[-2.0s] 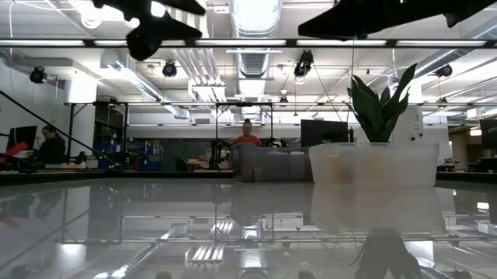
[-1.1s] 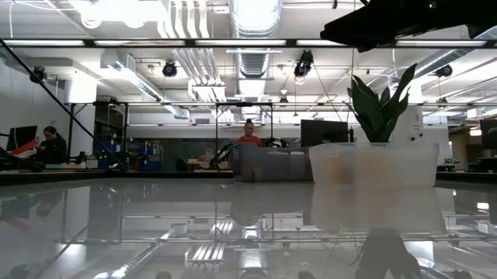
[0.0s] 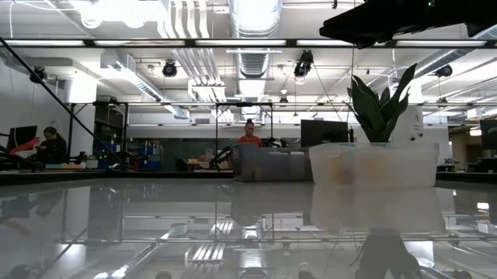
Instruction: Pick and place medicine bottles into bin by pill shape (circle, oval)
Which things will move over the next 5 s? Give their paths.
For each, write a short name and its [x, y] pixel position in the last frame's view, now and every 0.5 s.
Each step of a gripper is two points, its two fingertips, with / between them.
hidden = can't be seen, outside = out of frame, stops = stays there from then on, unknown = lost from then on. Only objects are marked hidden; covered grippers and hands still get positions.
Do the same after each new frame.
clear medicine bottle with red pills: hidden hidden hidden hidden hidden hidden hidden [21, 112] [108, 93] [195, 74] [231, 65]
robot's left gripper: outside outside outside outside outside outside outside [43, 147]/[38, 146] [198, 106]/[196, 102] [231, 97]/[231, 93] [239, 90]/[240, 86]
robot's right gripper: [322, 22]/[318, 28] [323, 21]/[318, 27] [323, 22]/[318, 28] [323, 22]/[318, 28] [323, 23]/[319, 29] [323, 24]/[319, 30] [323, 25]/[319, 31] [323, 25]/[319, 32] [329, 15]/[320, 29] [303, 11]/[292, 29] [262, 25]/[255, 45]

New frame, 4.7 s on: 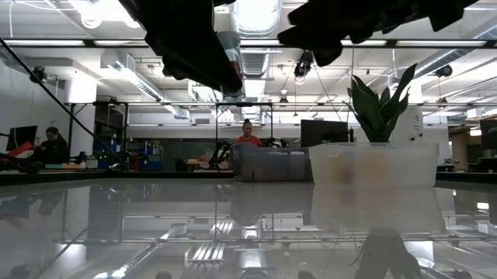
clear medicine bottle with red pills: [230, 66] [232, 65] [233, 64] [234, 62] [235, 62] [238, 68] [244, 78] [271, 82] [301, 78] [297, 79] [274, 96]
robot's left gripper: [237, 91]/[237, 87] [240, 90]/[240, 86] [240, 89]/[241, 85] [243, 86]/[244, 82] [242, 88]/[243, 83] [245, 88]/[247, 81] [241, 87]/[242, 77] [210, 84]/[204, 75] [200, 75]/[194, 71] [219, 51]/[212, 51] [205, 37]/[203, 37]
robot's right gripper: [285, 18]/[276, 36] [256, 22]/[250, 42] [245, 20]/[241, 41] [223, 39]/[220, 59] [221, 45]/[220, 56] [221, 46]/[220, 54] [226, 55]/[225, 64] [254, 67]/[252, 73] [292, 62]/[294, 67] [294, 66]/[299, 70] [266, 91]/[273, 95]

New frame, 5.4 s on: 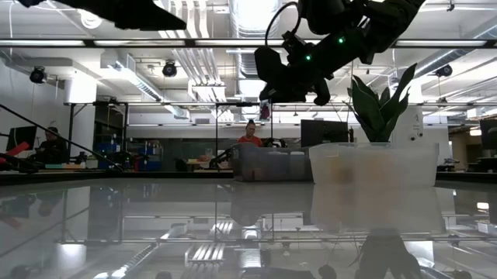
clear medicine bottle with red pills: [266, 106] [265, 101] [262, 78] [264, 80] [266, 86] [269, 93] [284, 88] [309, 87] [368, 106] [376, 141] [373, 158]
robot's left gripper: [188, 23]/[187, 22] [171, 33]/[169, 35] outside [169, 3]/[169, 8] [180, 32]/[182, 40] [176, 21]/[173, 25] stops
robot's right gripper: [258, 97]/[265, 100] [260, 91]/[267, 95] [257, 67]/[264, 71] [258, 71]/[265, 74] [260, 76]/[266, 79] [262, 84]/[268, 87] [263, 84]/[270, 87] [297, 73]/[305, 74] [358, 95]/[364, 97] [368, 132]/[374, 133] [366, 135]/[375, 136]

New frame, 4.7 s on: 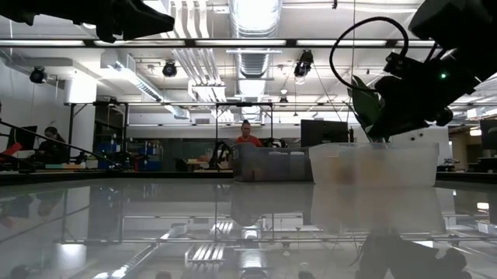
robot's left gripper: [174, 21]/[173, 26] [174, 21]/[173, 26] [150, 2]/[139, 2] outside [111, 26]/[103, 23] [114, 38]/[106, 34] [116, 48]/[108, 42] [118, 57]/[110, 52] [119, 63]/[111, 58] stops
robot's right gripper: [368, 136]/[374, 136] [365, 135]/[376, 136] [328, 46]/[331, 50] [343, 30]/[339, 34] [375, 39]/[371, 43] [387, 42]/[384, 45] [387, 76]/[385, 78] [385, 90]/[384, 93] stops

